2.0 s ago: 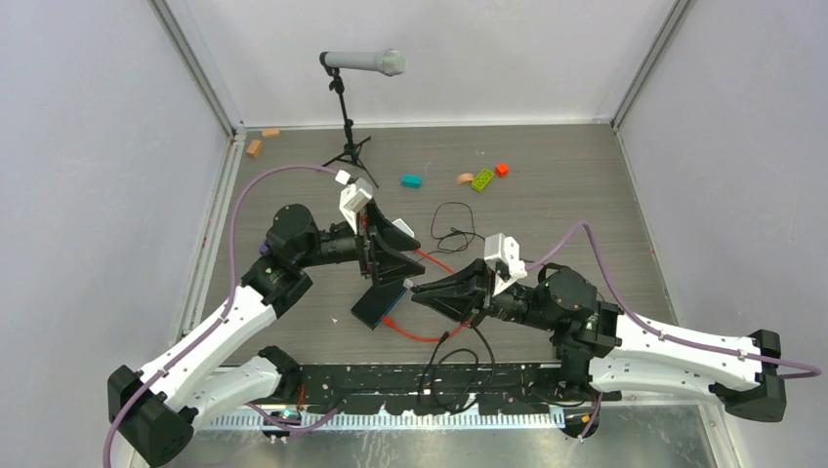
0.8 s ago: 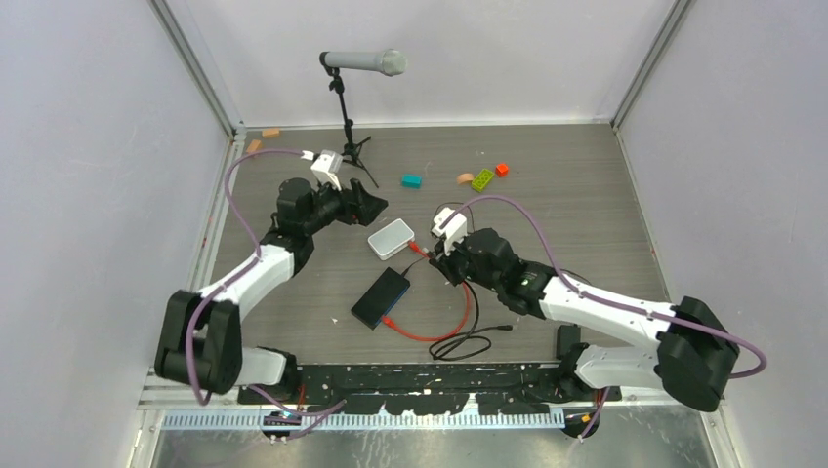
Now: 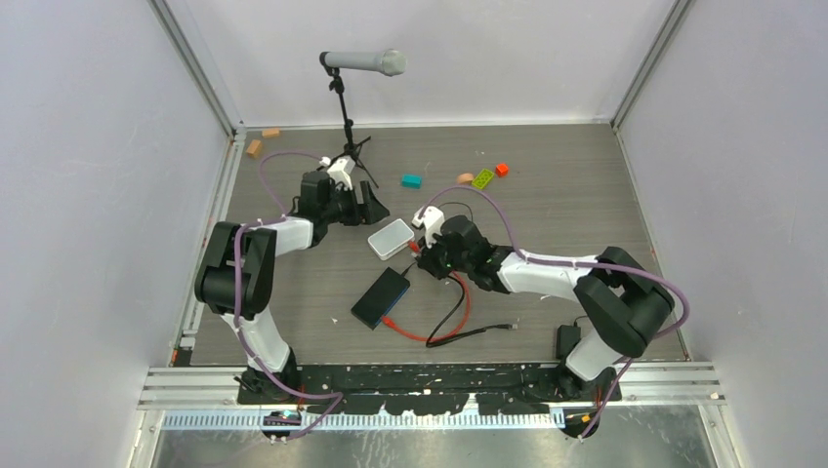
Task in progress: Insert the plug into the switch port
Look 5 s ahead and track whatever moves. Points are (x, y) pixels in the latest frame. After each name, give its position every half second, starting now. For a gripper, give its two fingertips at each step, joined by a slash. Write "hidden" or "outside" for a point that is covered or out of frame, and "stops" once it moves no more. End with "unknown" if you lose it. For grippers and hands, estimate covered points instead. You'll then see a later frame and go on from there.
black ethernet cable: (459, 317) (450, 308) (448, 307) stops
robot's left gripper: (367, 211)/(387, 211) (370, 224)/(384, 221) (372, 230)/(388, 228) (374, 231)/(388, 229) (379, 231)/(393, 231) (382, 231)/(396, 231) (382, 227)/(400, 228) stops
robot's right gripper: (422, 263)/(422, 262) (407, 252)/(408, 252) (413, 258)/(414, 257) (410, 253)/(410, 252) (412, 252)/(413, 251) (416, 252)/(416, 252) (415, 250)/(416, 249) stops

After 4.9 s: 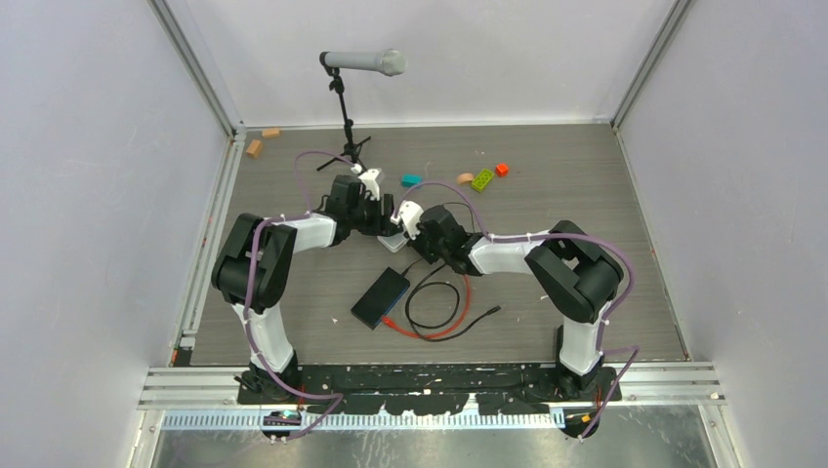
small white switch box: (396, 231) (396, 229) (395, 226) (395, 224) (397, 227) (399, 230) (399, 228) (399, 221) (400, 213) (401, 212) (400, 227)
red ethernet cable: (433, 297) (433, 296) (432, 295) (437, 286) (439, 286) (440, 289) (440, 288) (439, 285) (438, 278) (441, 274) (441, 288)
robot's left gripper: (386, 226)/(402, 228) (387, 224)/(403, 226) (386, 220)/(403, 223) (387, 219)/(403, 222) (387, 219)/(404, 222) (391, 222)/(414, 228) (391, 224)/(407, 227) (391, 215)/(405, 219) (392, 207)/(404, 211) (391, 208)/(405, 212) (396, 220)/(415, 227)
robot's right gripper: (418, 246)/(419, 245) (417, 243)/(418, 242) (415, 240)/(415, 239) (417, 232)/(418, 231) (414, 241)/(415, 240) (418, 246)/(418, 245) (419, 243)/(420, 242) (416, 235)/(416, 234) (417, 225)/(417, 224) (416, 221)/(417, 220) (418, 245)/(419, 244)

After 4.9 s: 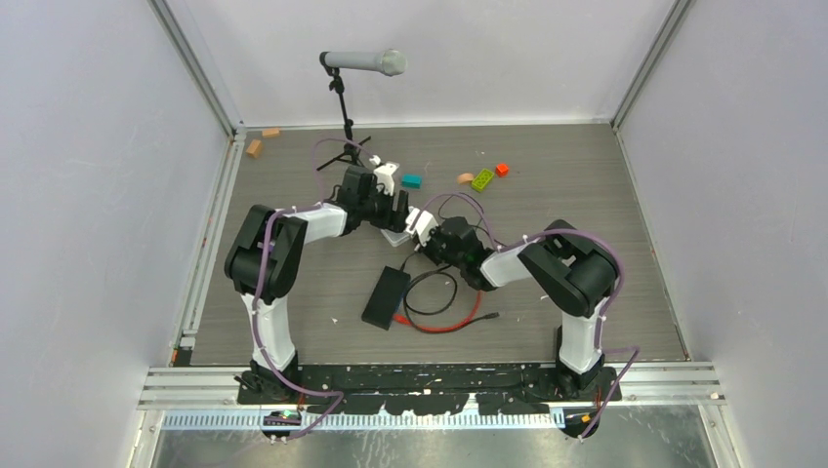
robot's left gripper: (395, 218)/(414, 225) (400, 226)/(420, 232) (401, 229)/(421, 238) (402, 231)/(422, 243) (401, 233)/(422, 248) (401, 234)/(420, 247) (400, 234)/(419, 247) (380, 230)/(401, 239) (376, 231)/(404, 242) (364, 220)/(387, 220) (373, 224)/(391, 221)
robot's right gripper: (418, 242)/(418, 241) (423, 250)/(424, 250) (430, 246)/(431, 245) (432, 247)/(432, 246) (432, 247)/(433, 247) (433, 248)/(434, 247) (437, 247)/(437, 246) (435, 246)/(435, 245) (422, 236)/(423, 235) (416, 245)/(416, 244) (413, 247)/(413, 246)

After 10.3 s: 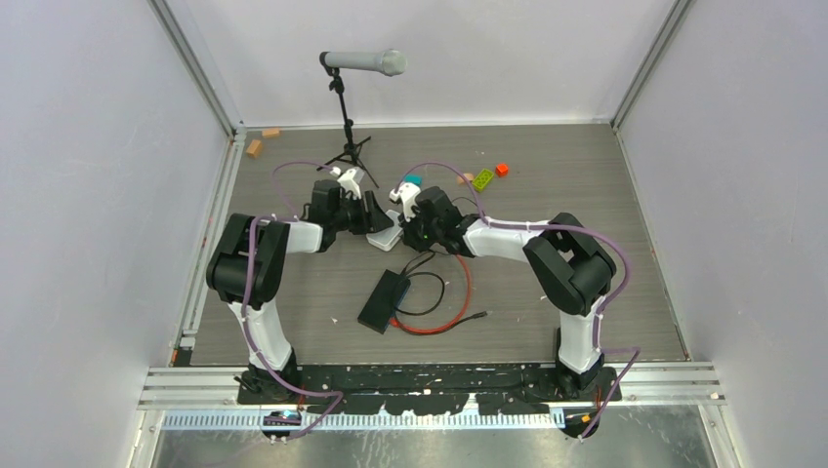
small white switch box: (386, 230) (387, 229) (386, 225) (387, 223) (391, 223) (396, 227) (402, 235) stops
robot's left gripper: (381, 223)/(393, 222) (381, 221)/(393, 221) (380, 217)/(391, 217) (382, 215)/(394, 216) (382, 208)/(394, 210) (396, 219)/(410, 223) (380, 200)/(407, 205) (350, 220)/(380, 221) (316, 253)/(347, 250) (310, 268)/(341, 263) (309, 268)/(341, 263)
robot's right gripper: (408, 239)/(408, 238) (407, 237)/(408, 237) (405, 235)/(406, 235) (406, 234)/(407, 233) (402, 229)/(402, 228) (417, 242)/(418, 241) (418, 245)/(431, 232) (421, 255)/(432, 235) (408, 291)/(409, 267) (414, 300)/(414, 277) (408, 295)/(407, 268)

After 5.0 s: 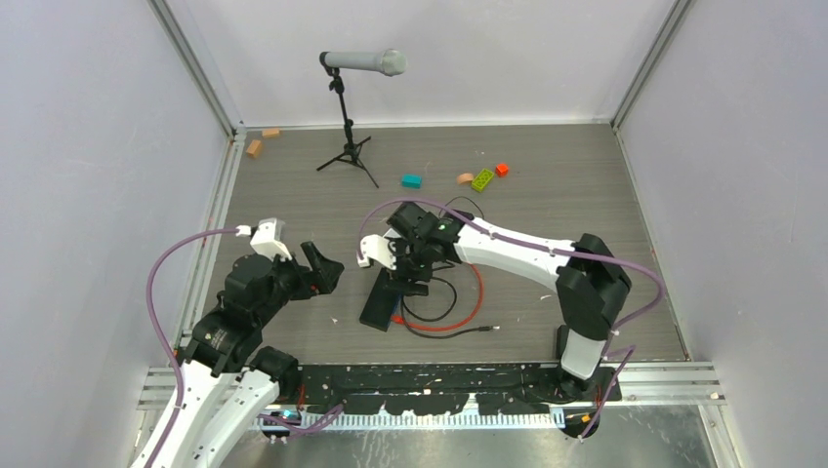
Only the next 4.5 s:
small white switch box: (402, 235) (402, 235) (410, 239) (416, 242) stops
black ethernet cable: (437, 299) (434, 306) (432, 294) (435, 267) (438, 247) (441, 240) (445, 245) (448, 267) (449, 289) (451, 306)
robot's left gripper: (309, 268)/(341, 263) (307, 270)/(340, 266) (322, 261)/(352, 258) (356, 251)/(380, 258) (388, 257)/(406, 268) (400, 256)/(415, 266) (412, 264)/(413, 265) (401, 249)/(402, 251) (410, 290)/(409, 292) (411, 288)/(411, 290)
robot's right gripper: (408, 295)/(406, 269) (412, 297)/(412, 287) (433, 269)/(433, 267) (448, 231)/(449, 230) (460, 227)/(461, 227) (466, 226)/(466, 225) (468, 233)/(474, 230) (461, 250)/(477, 233) (450, 285)/(459, 266) (425, 310)/(435, 295)

